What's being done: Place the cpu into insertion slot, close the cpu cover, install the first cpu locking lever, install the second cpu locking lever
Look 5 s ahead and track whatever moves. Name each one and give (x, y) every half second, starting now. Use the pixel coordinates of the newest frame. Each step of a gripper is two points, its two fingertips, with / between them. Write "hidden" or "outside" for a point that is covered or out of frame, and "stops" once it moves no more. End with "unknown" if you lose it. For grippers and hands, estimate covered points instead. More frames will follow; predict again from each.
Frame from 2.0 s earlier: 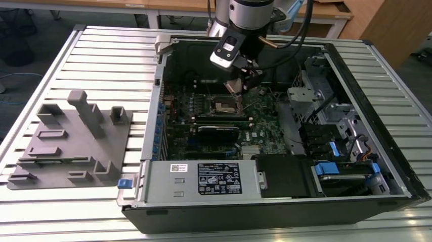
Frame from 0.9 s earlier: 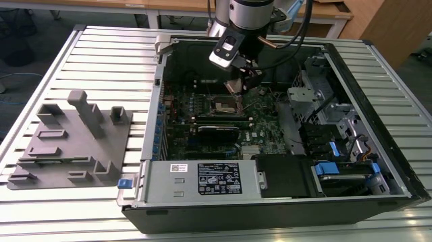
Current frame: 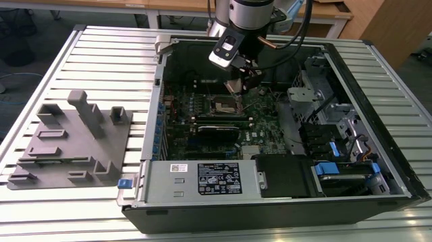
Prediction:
gripper: (243, 99)/(235, 87) (243, 99)/(235, 87) (243, 99)/(235, 87) (242, 100)/(236, 87) (242, 101)/(237, 88) (241, 102)/(238, 89) (241, 102)/(238, 89) (237, 102)/(233, 89) stops

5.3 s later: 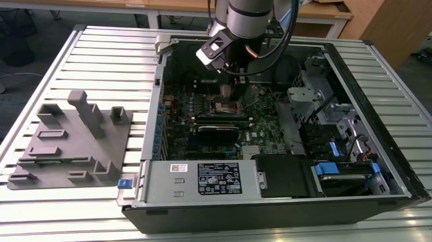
square CPU chip: (229, 91) (228, 93) (228, 95) (228, 97) (227, 98) (226, 99) (226, 100) stops
gripper: (233, 105)/(232, 92) (233, 107)/(231, 95) (231, 110)/(230, 97) (230, 111)/(229, 99) (230, 113)/(229, 100) (229, 113)/(228, 100) stops

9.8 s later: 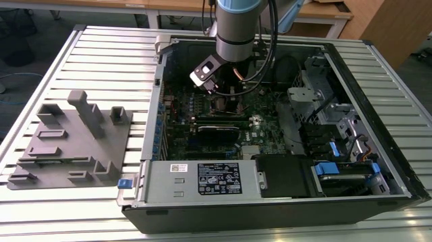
gripper: (228, 117)/(226, 104) (228, 117)/(226, 104) (228, 118)/(226, 103) (228, 118)/(226, 103) (228, 117)/(227, 102) (229, 114)/(227, 100) (229, 114)/(227, 100) (229, 113)/(227, 100) (228, 111)/(227, 103) (228, 108)/(228, 106) (228, 107)/(228, 107)

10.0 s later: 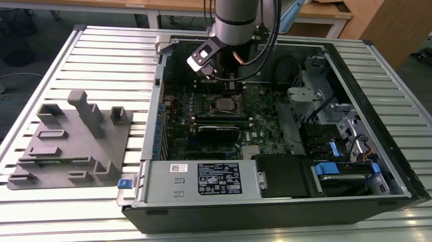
gripper: (227, 102)/(227, 102) (227, 101)/(227, 101) (227, 100)/(227, 100) (227, 99)/(227, 99) (227, 99)/(227, 99) (227, 98)/(227, 98) (227, 97)/(227, 97) (228, 96)/(228, 96) (228, 93)/(228, 93) stops

